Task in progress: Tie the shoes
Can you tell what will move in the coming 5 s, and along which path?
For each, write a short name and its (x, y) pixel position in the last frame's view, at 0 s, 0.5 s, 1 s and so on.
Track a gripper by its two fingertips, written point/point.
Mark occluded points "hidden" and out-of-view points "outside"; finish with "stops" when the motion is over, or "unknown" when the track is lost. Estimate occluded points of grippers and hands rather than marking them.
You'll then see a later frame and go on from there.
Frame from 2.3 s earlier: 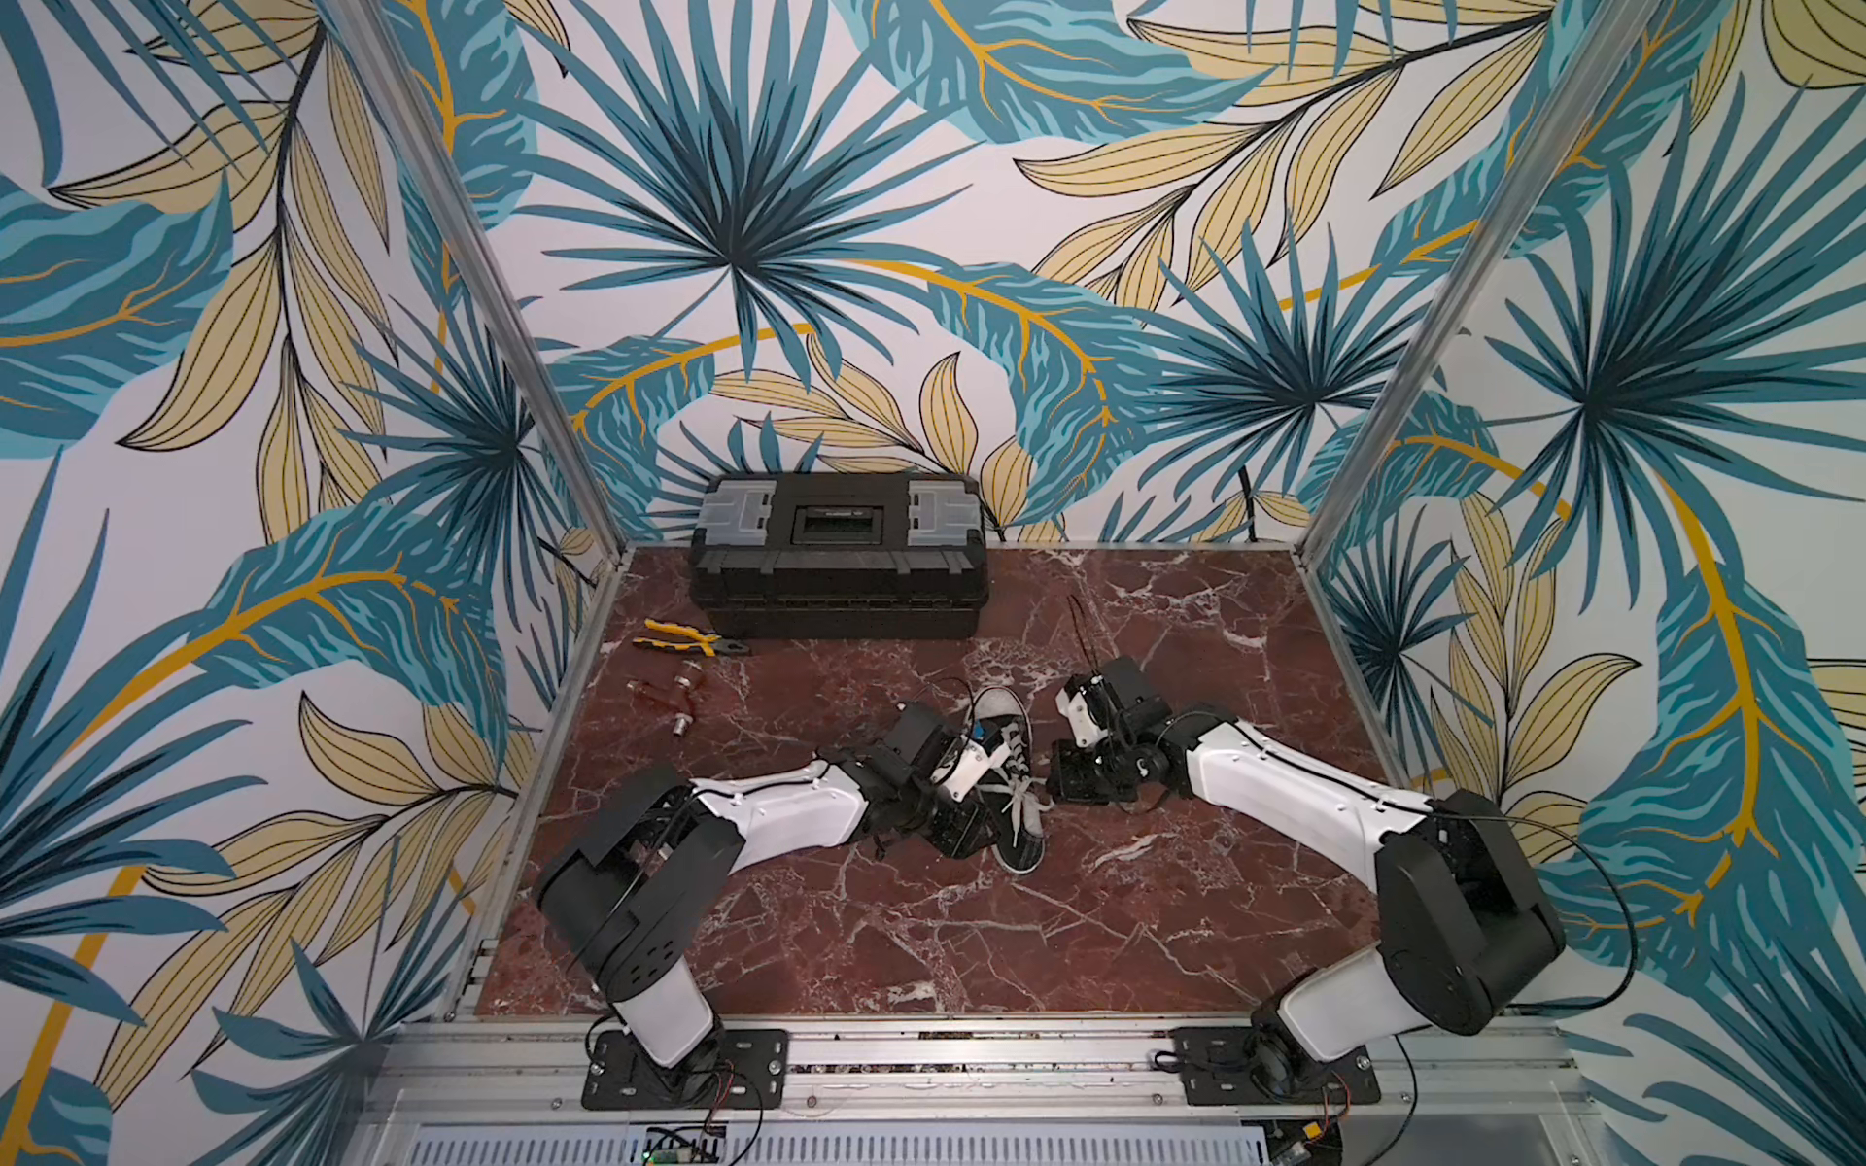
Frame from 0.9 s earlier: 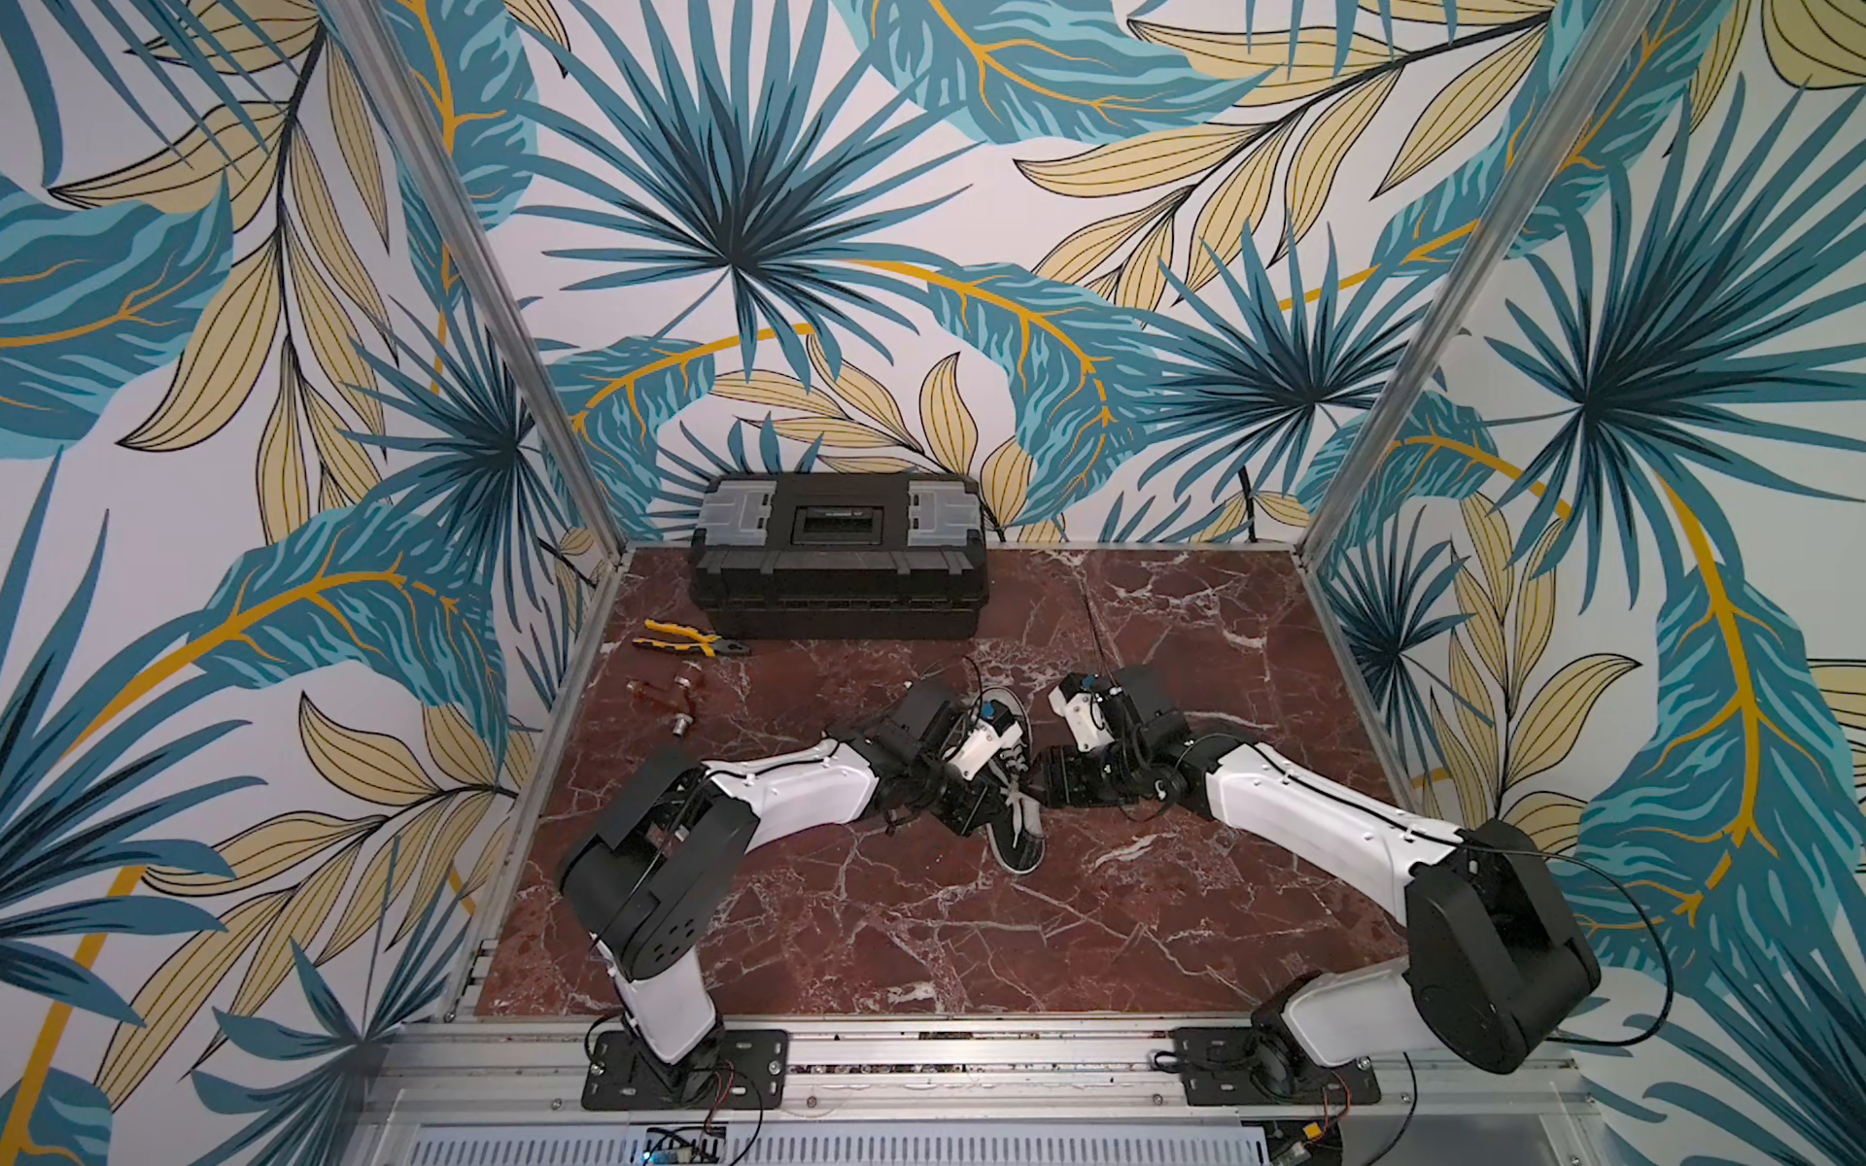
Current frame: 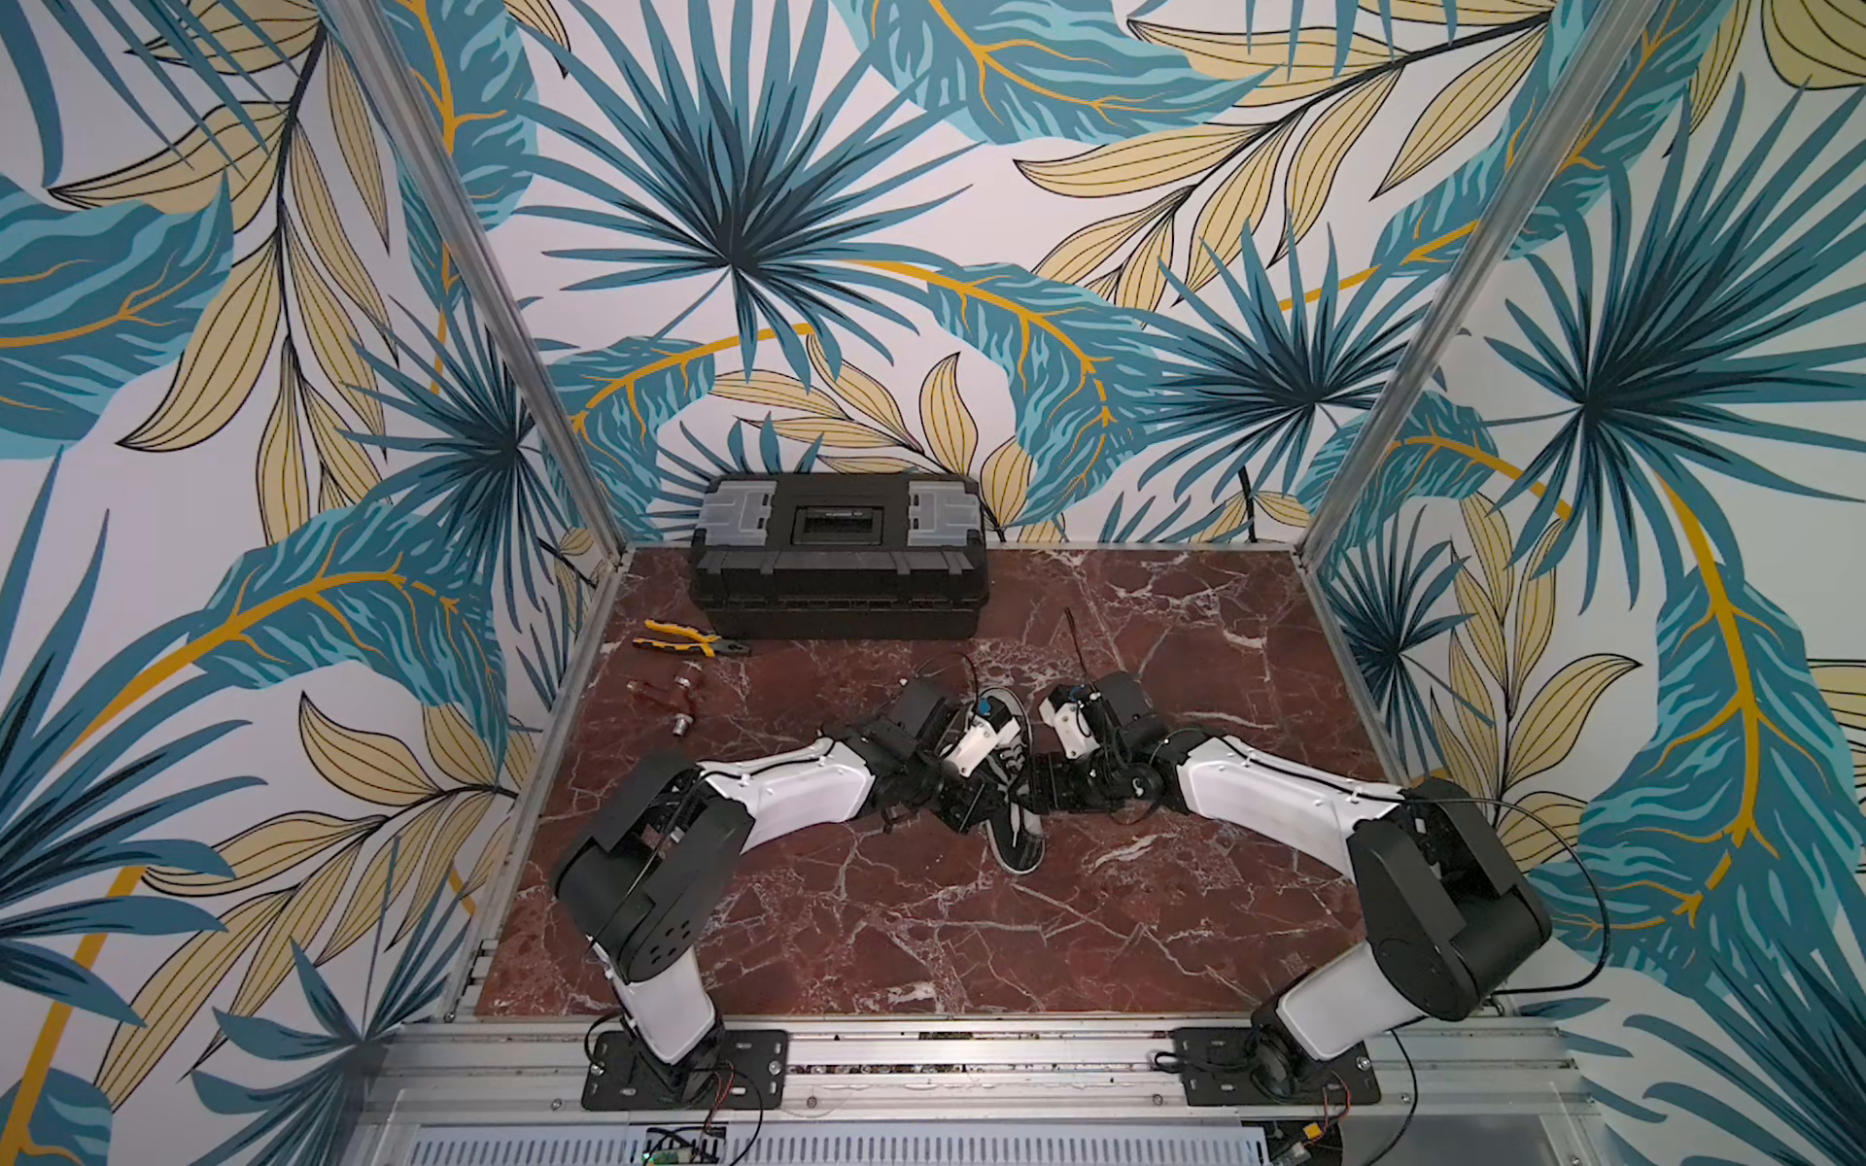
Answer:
left gripper: (1006, 793)/(994, 807) (1000, 799)/(988, 813) (980, 822)/(971, 834) (983, 831)/(974, 842) (974, 812)/(965, 826) (968, 800)/(960, 814) (969, 791)/(960, 805) (985, 780)/(976, 794) (984, 768)/(975, 781) stops

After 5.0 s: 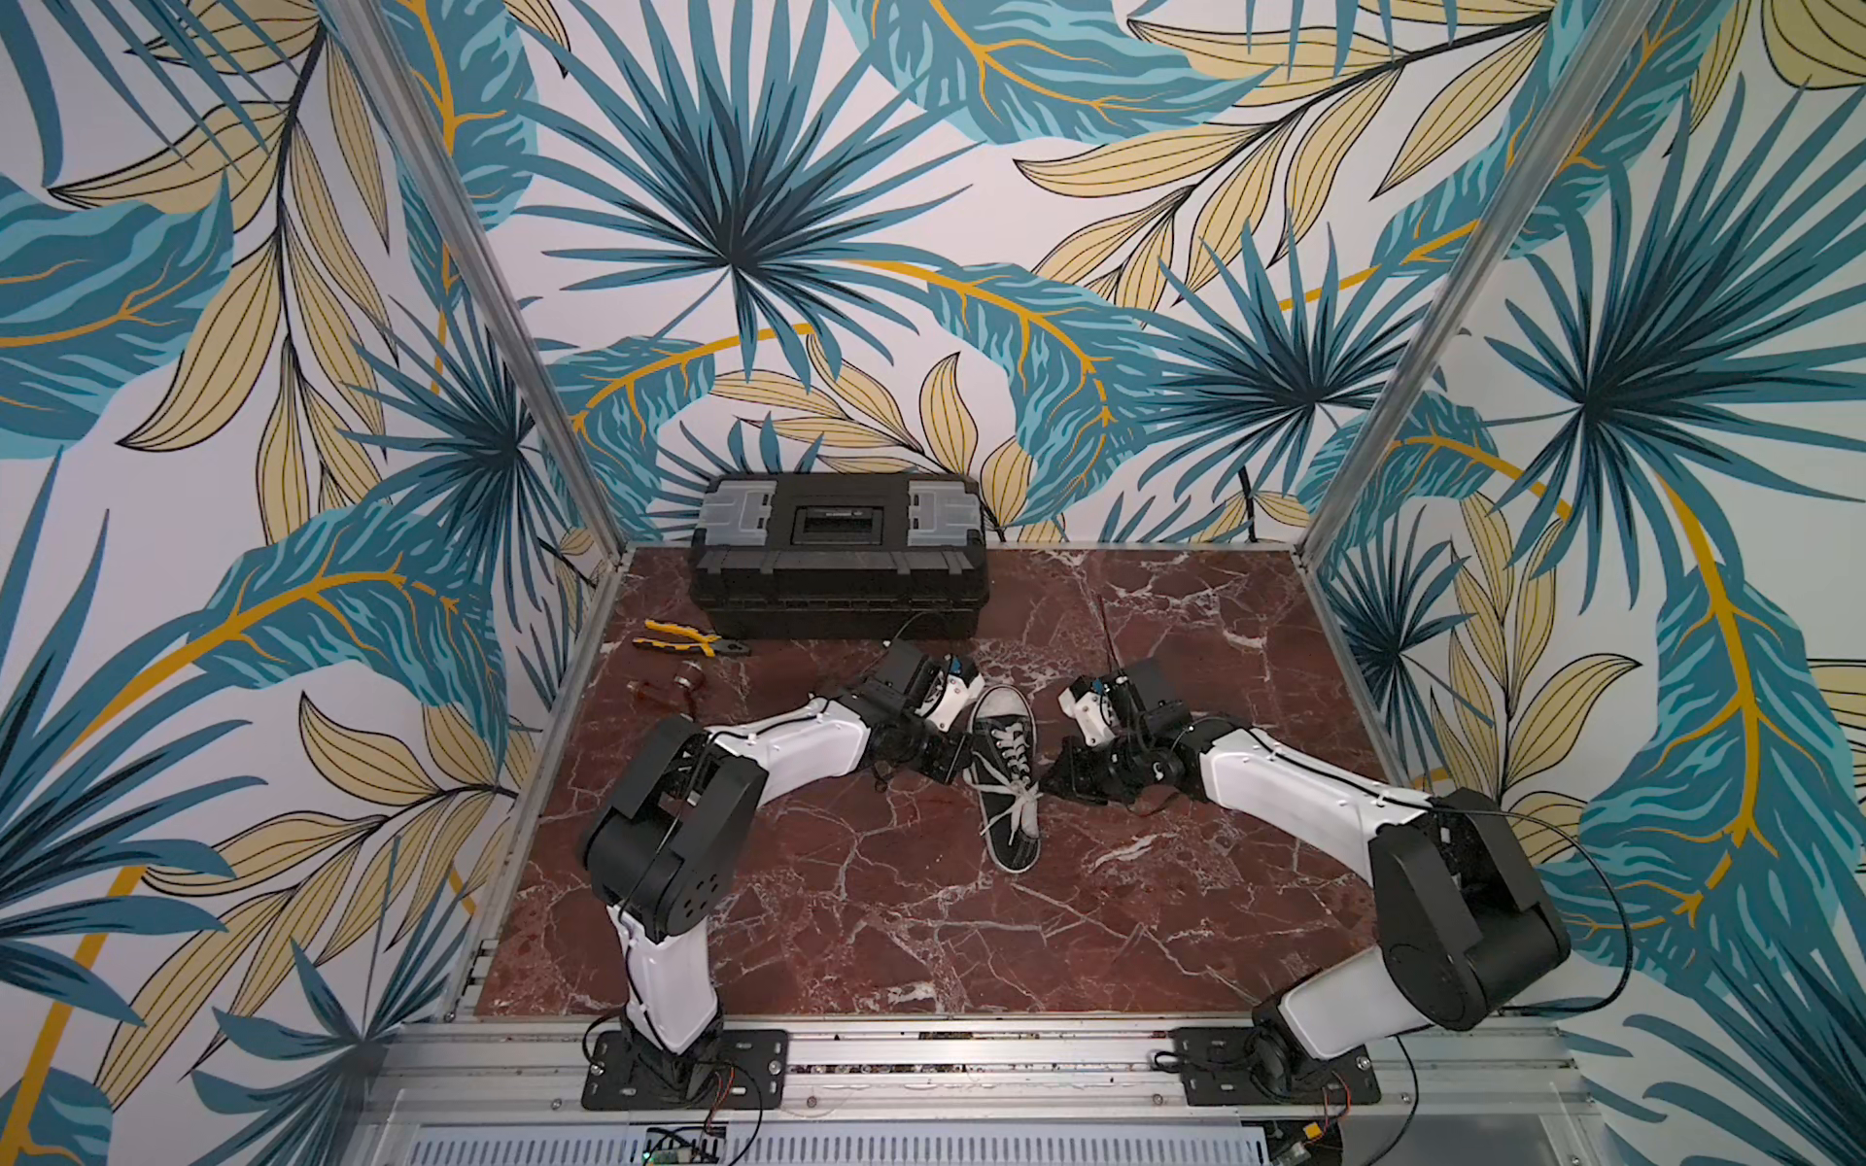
left gripper: (974, 761)/(965, 772) (965, 764)/(956, 776) (960, 766)/(951, 778) (959, 767)/(951, 778) (967, 772)/(958, 786) (991, 785)/(980, 802) (1014, 793)/(1003, 810) (1012, 788)/(1000, 805) (1002, 779)/(990, 794) stops

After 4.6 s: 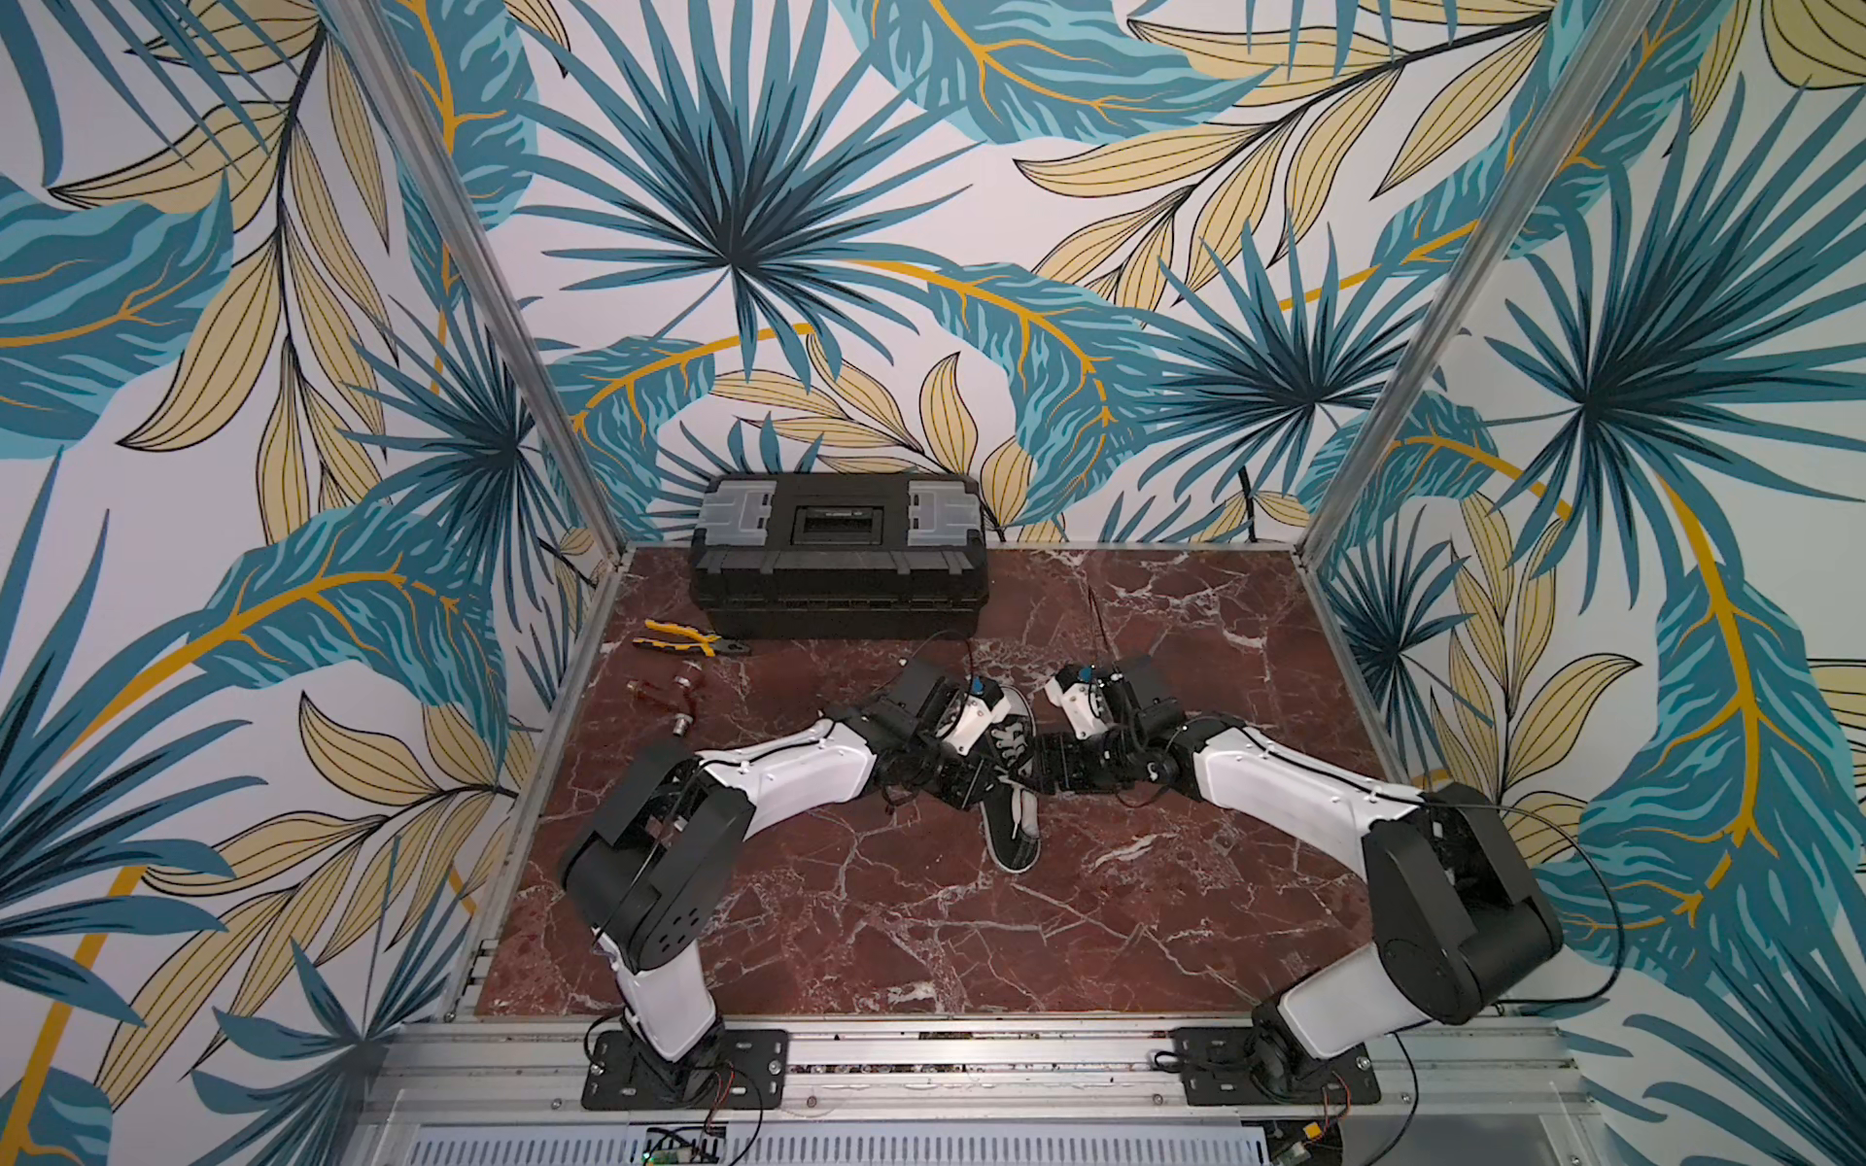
left gripper: (1000, 778)/(988, 793) (1000, 778)/(988, 793) (998, 778)/(986, 793) (983, 785)/(974, 800) (977, 803)/(969, 816) (979, 812)/(970, 824) (978, 804)/(969, 816) (975, 791)/(967, 805) (983, 782)/(973, 797) (1004, 777)/(992, 792) (1013, 771)/(996, 783)

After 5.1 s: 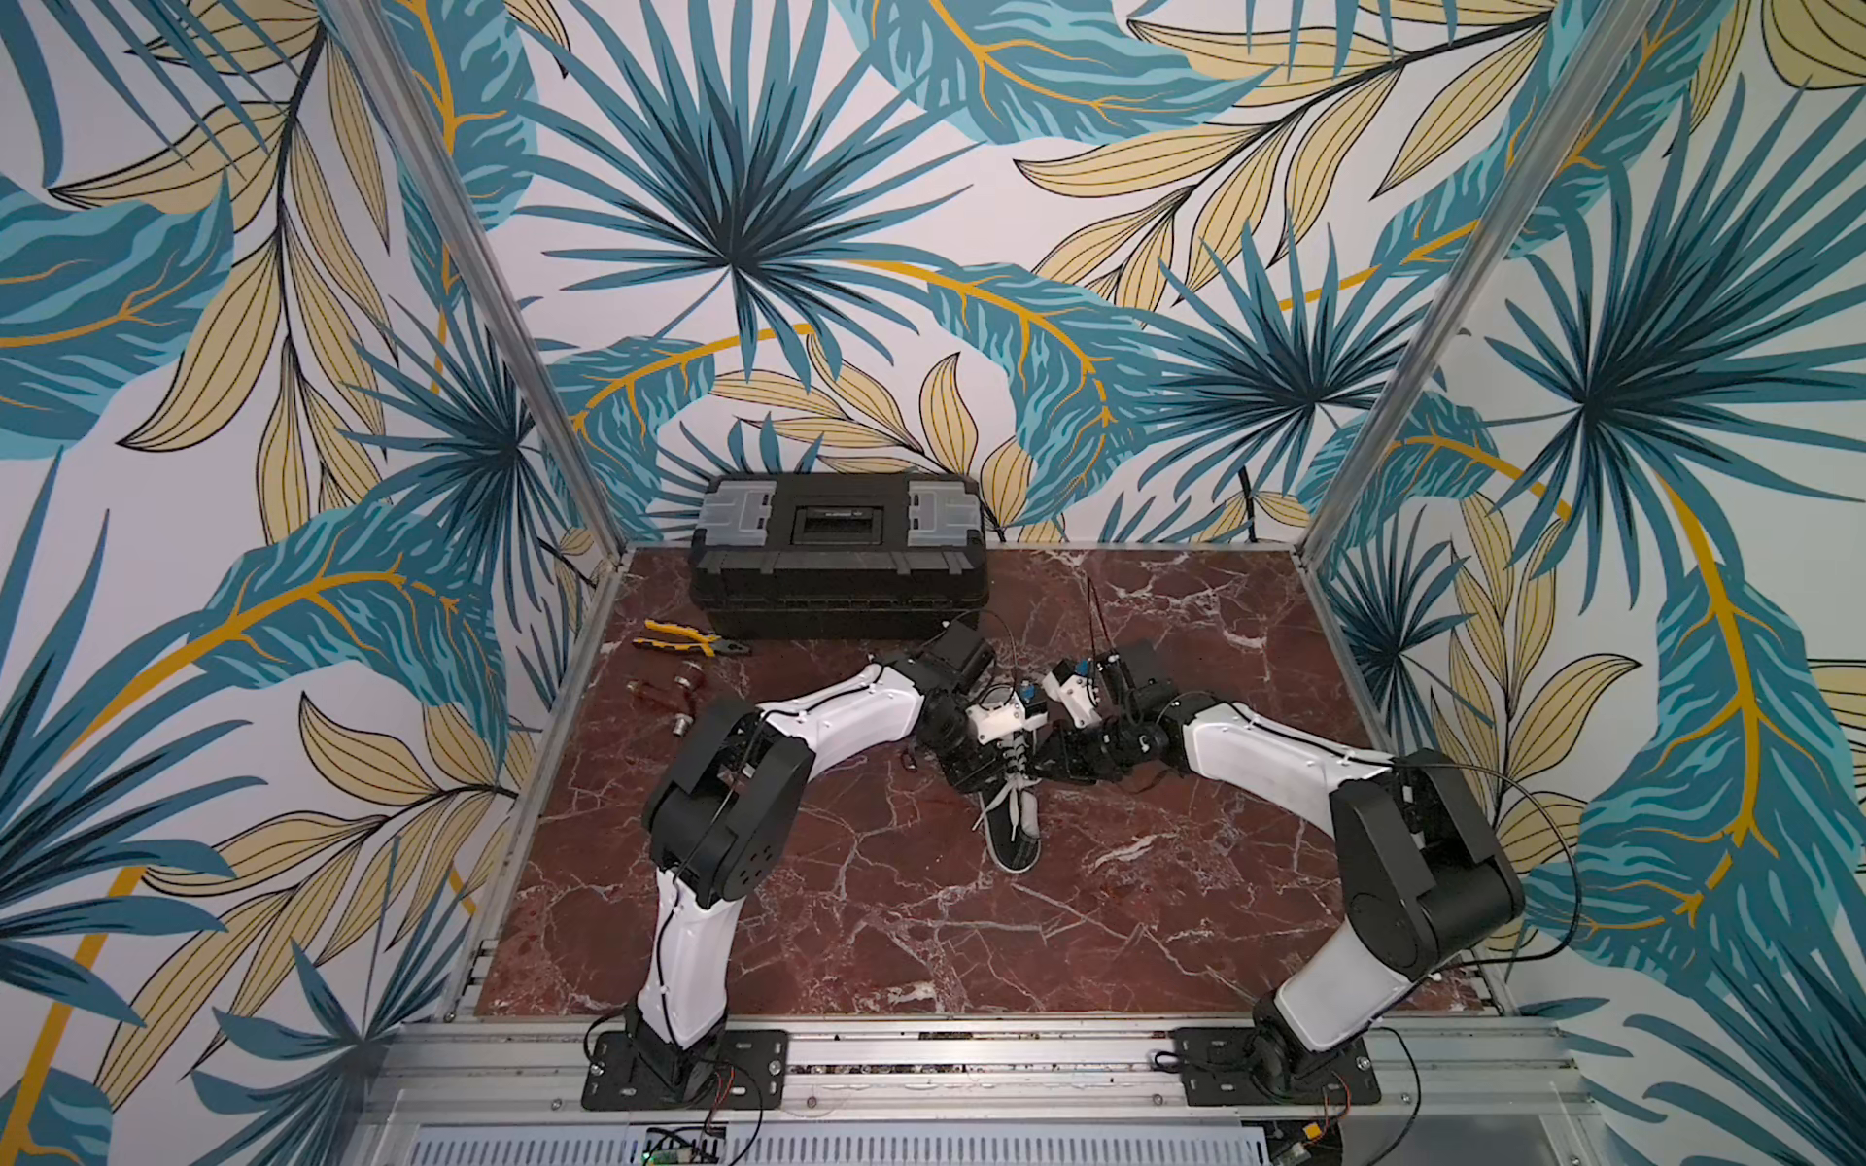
left gripper: (1015, 770)/(997, 781) (1006, 767)/(986, 781) (1000, 770)/(983, 784) (998, 772)/(981, 789) (993, 778)/(976, 797) (991, 778)/(973, 800) (991, 778)/(971, 802) (985, 764)/(962, 787) (896, 718)/(868, 742) (820, 720)/(738, 718) (790, 708)/(784, 743)
right gripper: (1032, 758)/(1035, 770) (1032, 758)/(1035, 770) (1040, 762)/(1043, 774) (1052, 765)/(1055, 777) (1060, 770)/(1062, 782) (1061, 768)/(1064, 784) (1061, 767)/(1064, 784) (1055, 720)/(1073, 746) (1143, 705)/(1173, 734) (1158, 726)/(1253, 735) (1172, 714)/(1178, 749)

